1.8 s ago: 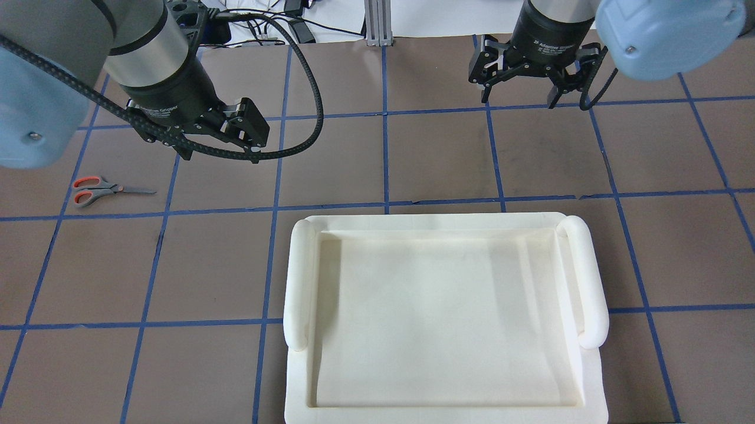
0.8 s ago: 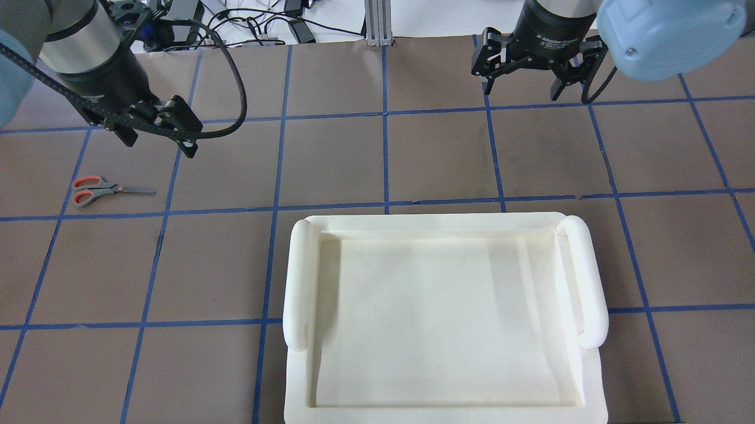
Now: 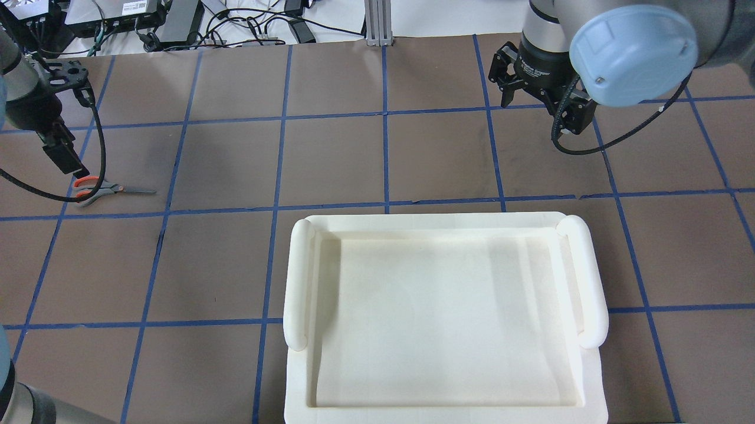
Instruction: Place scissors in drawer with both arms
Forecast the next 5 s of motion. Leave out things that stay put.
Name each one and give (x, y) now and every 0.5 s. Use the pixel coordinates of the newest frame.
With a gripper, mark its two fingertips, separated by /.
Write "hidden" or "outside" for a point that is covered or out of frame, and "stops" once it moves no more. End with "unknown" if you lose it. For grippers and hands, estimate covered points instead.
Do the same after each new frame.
robot's left gripper: (73, 144)/(85, 176) (85, 147)/(79, 181) (102, 153)/(88, 187) (110, 157)/(95, 190) (111, 163)/(96, 196) (112, 164)/(96, 196) (116, 169)/(99, 201) (117, 175)/(100, 207) (117, 178)/(100, 209) (116, 186)/(107, 204) (113, 186)/(107, 199)
robot's right gripper: (509, 106)/(554, 137) (458, 130)/(483, 170) (429, 150)/(442, 191) (423, 167)/(430, 206) (424, 182)/(427, 219) (427, 190)/(429, 226) (429, 196)/(429, 231) (428, 198)/(427, 233) (424, 202)/(422, 236) (420, 206)/(417, 239) (421, 213)/(418, 245)

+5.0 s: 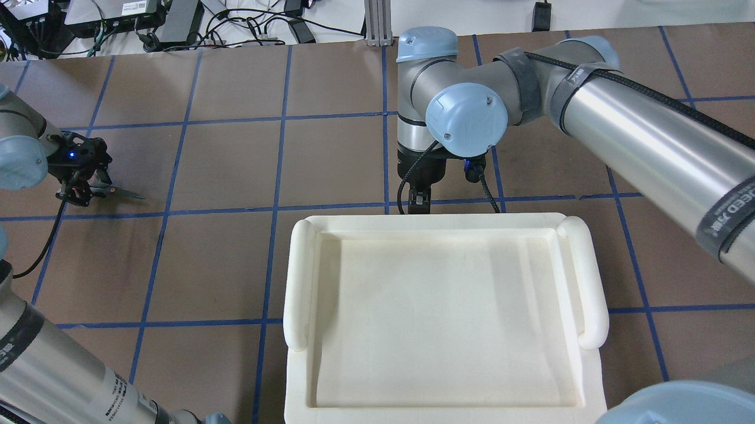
orange-handled scissors: (100, 188) (98, 175) (96, 161) (100, 150) (112, 141) (130, 137) (139, 137) (150, 141) (162, 147) (170, 158) (176, 164)
wooden drawer with white handle: hidden hidden hidden hidden hidden (421, 250) (420, 245) (419, 236) (418, 227) (418, 221) (419, 215)
robot's left gripper: (113, 186)/(106, 199) (109, 178)/(103, 191) (104, 159)/(97, 173) (105, 146)/(97, 160) (117, 139)/(108, 154) (136, 134)/(127, 150) (144, 134)/(135, 150) (158, 139)/(150, 156) (170, 144)/(163, 161) (180, 157)/(175, 174) (188, 164)/(184, 181)
robot's right gripper: (421, 213)/(419, 245) (420, 214)/(419, 246) (420, 214)/(418, 246) (417, 206)/(416, 238) (414, 194)/(416, 228) (408, 175)/(412, 210) (407, 170)/(412, 205) (407, 160)/(413, 195) (404, 153)/(410, 187) (404, 148)/(409, 181) (404, 141)/(410, 174)

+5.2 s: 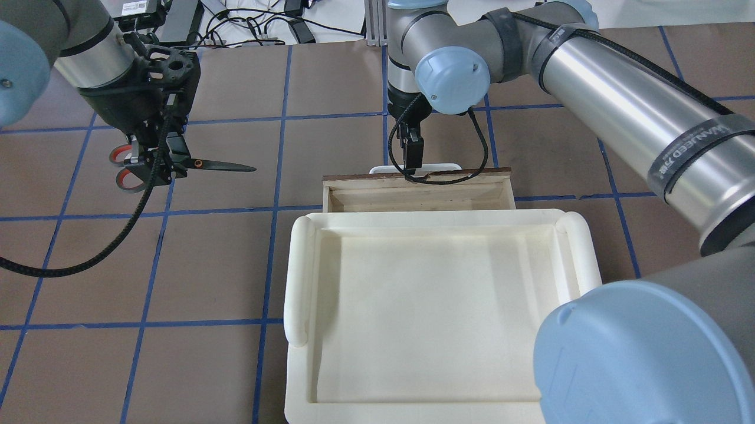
orange-handled scissors: (178, 166) (178, 165) (179, 165) (179, 163) (178, 161) (179, 160) (184, 160) (240, 166) (310, 173) (360, 176) (374, 177)
wooden drawer with white handle: (419, 213) (422, 205) (422, 201) (422, 199) stops
robot's left gripper: (189, 165)/(185, 181) (190, 163)/(185, 179) (192, 163)/(188, 180) (192, 163)/(188, 179) (191, 159)/(187, 176) (191, 158)/(187, 174) (195, 159)/(191, 175) (251, 165)/(250, 181) (320, 171)/(321, 187) (365, 173)/(367, 188) (379, 174)/(381, 189)
robot's right gripper: (404, 139)/(410, 173) (409, 133)/(416, 166) (411, 129)/(418, 162) (411, 126)/(418, 159) (412, 124)/(419, 156) (414, 117)/(422, 150) (430, 99)/(454, 131) (475, 79)/(521, 101) (520, 63)/(579, 79) (533, 57)/(598, 62) (538, 55)/(603, 57)

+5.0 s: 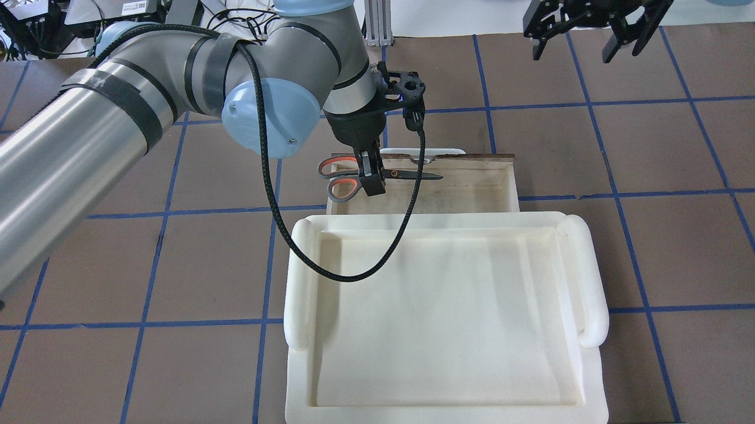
orange-handled scissors: (375, 177) (382, 187) (388, 196) (392, 203) (392, 207) stops
robot's left gripper: (380, 174)/(381, 190) (390, 183)/(392, 198) (396, 197)/(397, 212) (397, 202)/(398, 217) (398, 210)/(399, 224) (400, 214)/(401, 228) (401, 217)/(401, 227) (401, 189)/(404, 227) (396, 166)/(404, 206) (319, 137)/(337, 178) (231, 116)/(267, 152)
robot's right gripper: (538, 55)/(603, 57) (538, 52)/(603, 54) (541, 69)/(606, 66) (543, 75)/(609, 72) (544, 76)/(610, 73) (542, 84)/(607, 81) (542, 85)/(607, 82) (542, 85)/(607, 82) (542, 86)/(607, 83) (547, 89)/(613, 85) (544, 97)/(611, 93)

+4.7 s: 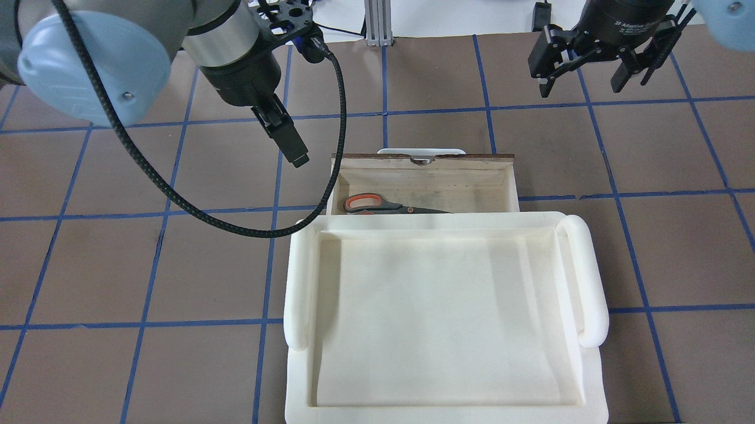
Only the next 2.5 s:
robot's left gripper: (276, 124)/(302, 163) (204, 116)/(252, 143) (186, 142)/(247, 148) (168, 167)/(231, 164) (159, 169)/(222, 165) (152, 168)/(217, 164)
robot's right gripper: (546, 92)/(612, 87) (543, 101)/(610, 96) (543, 106)/(609, 102) (544, 108)/(609, 103) stops

